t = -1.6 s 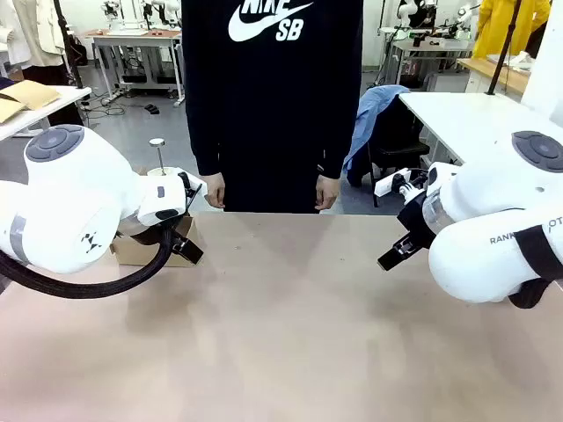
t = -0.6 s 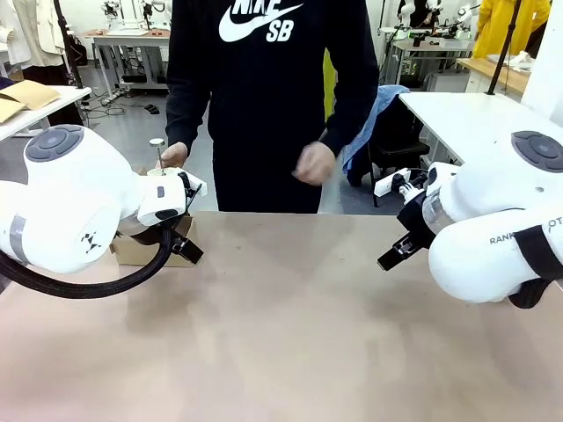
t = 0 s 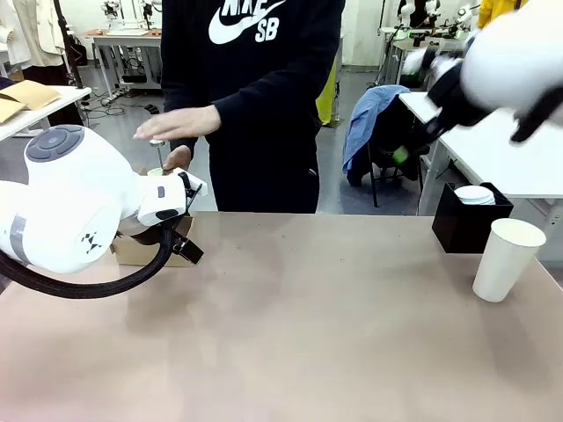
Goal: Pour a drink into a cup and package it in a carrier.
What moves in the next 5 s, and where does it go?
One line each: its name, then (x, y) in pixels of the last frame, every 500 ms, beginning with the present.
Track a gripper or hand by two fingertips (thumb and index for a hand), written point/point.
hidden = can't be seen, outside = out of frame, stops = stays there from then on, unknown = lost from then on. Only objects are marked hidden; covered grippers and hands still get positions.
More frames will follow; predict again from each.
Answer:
glass French press: (168, 196) (168, 196) (168, 196) (168, 196) (168, 196) (168, 196) (168, 196) (170, 196) (178, 193) (187, 191) (198, 143)
right gripper: (397, 159)/(412, 141) (486, 175)/(491, 153) (556, 198)/(553, 174) (554, 229)/(547, 207) (559, 232)/(552, 209) (557, 259)/(549, 229) (543, 264)/(535, 237) (522, 270)/(519, 245) (508, 273)/(509, 248) (495, 276)/(500, 252) (488, 275)/(499, 253)
hand on the left: (166, 165)/(165, 173) (167, 165)/(165, 173) (167, 164)/(164, 172) (166, 164)/(164, 172) (165, 164)/(164, 172) (166, 165)/(164, 173) (168, 166)/(165, 174) (171, 167)/(168, 175) (179, 165)/(175, 175) (187, 164)/(183, 174) outside
hand on the right: (157, 136)/(134, 136) (155, 143)/(132, 144) (154, 149)/(130, 150) (156, 154)/(132, 155) (157, 157)/(134, 160) (159, 160)/(136, 162) (161, 165)/(140, 165) (164, 164)/(143, 165) (172, 160)/(152, 161) (180, 156)/(161, 157) (193, 107)/(178, 102)

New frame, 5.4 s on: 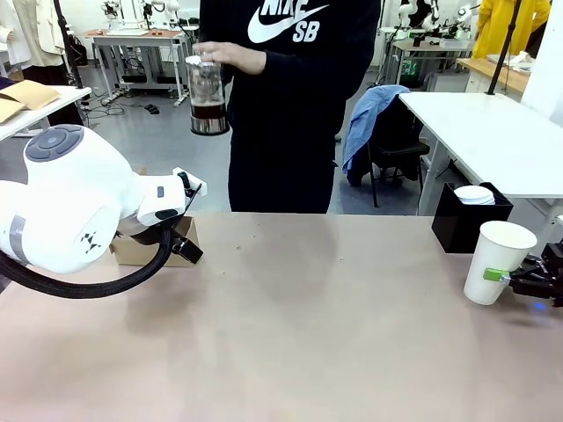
glass French press: (208, 95) (193, 101) (178, 106) (193, 104) (245, 107) (285, 121) (303, 140) (309, 144) (312, 141) (314, 139) (301, 146)
tall white paper cup: (497, 262) (439, 224) (381, 186) (344, 186) (342, 191) stops
right gripper: (484, 274)/(500, 254) (421, 233)/(438, 217) (359, 192)/(377, 181) (325, 188)/(345, 178) (323, 195)/(343, 184) stops
hand on the left: outside outside (158, 77)/(153, 93) (177, 75)/(177, 93) (230, 73)/(227, 91) (271, 86)/(268, 103) (305, 103)/(296, 118) (327, 109)/(314, 120) (335, 108)/(321, 117) (339, 107)/(325, 115) (316, 113)/(306, 123)
hand on the right: (203, 58)/(193, 47) (188, 61)/(176, 50) (172, 64)/(159, 53) (190, 62)/(179, 50) (249, 64)/(237, 54) (278, 75)/(288, 73) (305, 98)/(325, 105) (322, 106)/(344, 121) (328, 105)/(351, 123) (333, 105)/(354, 124) (314, 109)/(330, 125)

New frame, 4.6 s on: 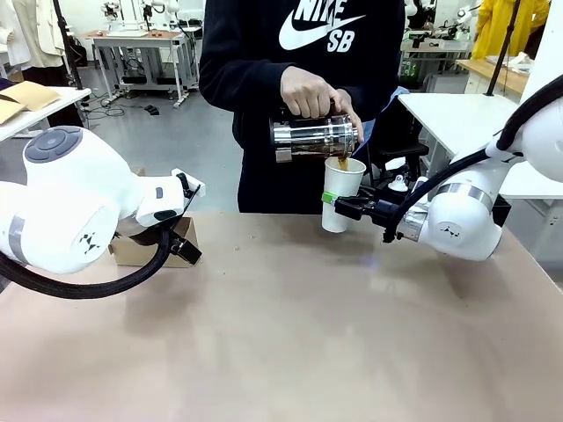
glass French press: (314, 139) (297, 148) (281, 158) (264, 167) (199, 182) (173, 195) stops
hand on the left: (340, 107)/(326, 114) (311, 115)/(301, 125) (281, 122)/(275, 137) (252, 129)/(249, 148) (206, 142)/(197, 155) (186, 161)/(178, 170) (194, 180)/(187, 186) (218, 207)/(213, 212) (229, 210)/(223, 216) (256, 207)/(249, 211) (302, 194)/(293, 209)
hand on the right: (333, 105)/(355, 124) (309, 110)/(324, 126) (285, 115)/(293, 127) (260, 120)/(262, 129) (207, 139)/(193, 144) (221, 154)/(211, 160) (267, 158)/(267, 169) outside (421, 167)/(434, 174) (454, 162)/(473, 172) (433, 143)/(457, 146)

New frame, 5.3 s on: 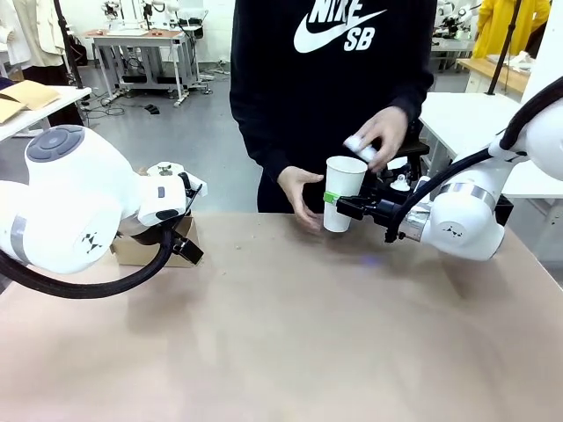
glass French press: (170, 197) (170, 197) (170, 197) (170, 197) (170, 197) (170, 197) (170, 197) (170, 197) (175, 192) (213, 178) (288, 155)
tall white paper cup: (342, 193) (342, 194) (341, 198) (341, 197) (340, 196) (340, 196) (340, 196) (343, 180) (360, 125) (379, 87) (384, 80)
white plastic lid: (361, 148) (346, 164) (347, 170) (346, 170) (345, 169) (347, 169) (347, 169) (348, 151) (365, 86) (386, 38) (391, 28)
right gripper: (324, 196)/(344, 186) (323, 197)/(343, 186) (325, 200)/(345, 189) (323, 200)/(343, 190) (321, 199)/(342, 188) (323, 199)/(343, 188) (323, 199)/(343, 188) (324, 184)/(344, 174) (337, 132)/(358, 125) (353, 96)/(375, 91) (357, 88)/(380, 85)
hand on the left: (323, 178)/(318, 222) (327, 177)/(324, 222) (329, 179)/(325, 224) (325, 180)/(322, 221) (295, 186)/(296, 210) (211, 200)/(207, 206) (187, 172)/(180, 179) (174, 160)/(169, 167) (176, 155)/(171, 164) (205, 142)/(202, 156) (271, 126)/(271, 142)
hand on the right: (354, 141)/(363, 154) (319, 149)/(331, 169) (325, 166)/(331, 178) (327, 163)/(340, 174) (345, 140)/(374, 159) outside outside outside (332, 200)/(330, 208) (328, 190)/(327, 197) outside

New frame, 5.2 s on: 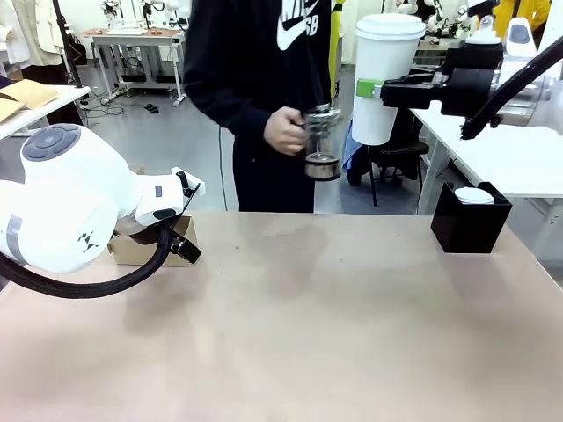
brown cardboard cup carrier: (152, 234) (152, 234) (152, 234) (152, 234) (152, 234) (152, 234) (152, 234) (152, 234) (155, 224) (184, 220) (241, 252)
white lidded paper cup: hidden hidden (124, 221) (124, 221) (124, 221) (124, 221) (124, 221) (124, 220) (126, 210) (151, 204) (209, 235)
left gripper: (193, 261)/(161, 249) (191, 248)/(157, 235) (189, 234)/(153, 222) (163, 176)/(120, 166) (153, 172)/(110, 168) (153, 187)/(118, 185) (144, 187)/(131, 186) (142, 188)/(137, 188) (144, 178)/(139, 178) (173, 165)/(167, 165) (235, 195)/(229, 195)
hand on the left: (304, 120)/(304, 134) outside outside outside outside outside outside outside outside (422, 127)/(417, 131) (411, 135)/(405, 138)

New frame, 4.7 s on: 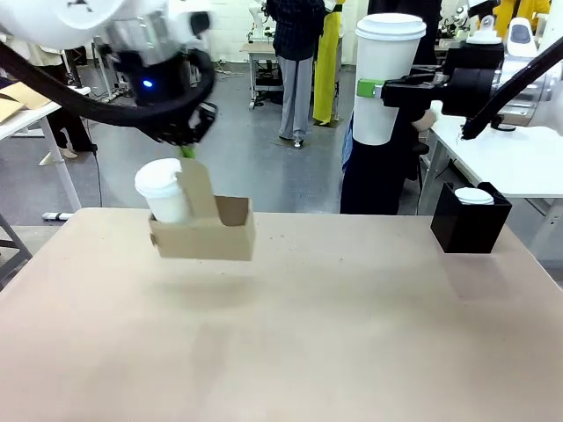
tall white paper cup: (384, 79) (384, 79) (384, 79) (384, 79) (380, 86) (376, 95) (371, 143) (368, 172) (360, 190) (342, 221) (334, 248)
white plastic lid: (391, 26) (391, 26) (391, 26) (391, 26) (387, 34) (383, 43) (376, 97) (374, 131) (366, 151) (347, 184) (337, 213)
brown cardboard cup carrier: (202, 222) (267, 273) (289, 297) stops
white lidded paper cup: (168, 204) (236, 256) (262, 282) (265, 286) stops
left gripper: (192, 161)/(186, 161) (264, 218)/(257, 218) (290, 251)/(284, 251) (295, 256)/(288, 256) (301, 237)/(280, 237) (309, 214)/(270, 213) (234, 204)/(195, 188) (183, 213)/(155, 192) (163, 223)/(144, 199) (135, 235)/(128, 205) (124, 239)/(121, 207)
right gripper: (357, 88)/(379, 84) (357, 87)/(379, 84) (357, 87)/(379, 84) (357, 87)/(379, 84) (356, 94)/(376, 89) (355, 102)/(371, 96) (359, 154)/(363, 138) (361, 188)/(358, 165) (352, 207)/(349, 183) (336, 238)/(330, 212) (329, 266)/(320, 238)
hand on the left: (422, 127)/(417, 131) (404, 140)/(396, 143) (401, 145)/(393, 147) (409, 145)/(401, 147) (404, 144)/(397, 147) (396, 142)/(390, 148) (343, 139)/(340, 144) (301, 140)/(298, 145) (262, 141)/(259, 147) (251, 152)/(250, 157) (247, 172)/(246, 177)
hand on the right: outside outside outside outside outside outside outside (346, 130)/(348, 137) (339, 138)/(342, 144) (335, 160)/(335, 166) (340, 175)/(338, 181)

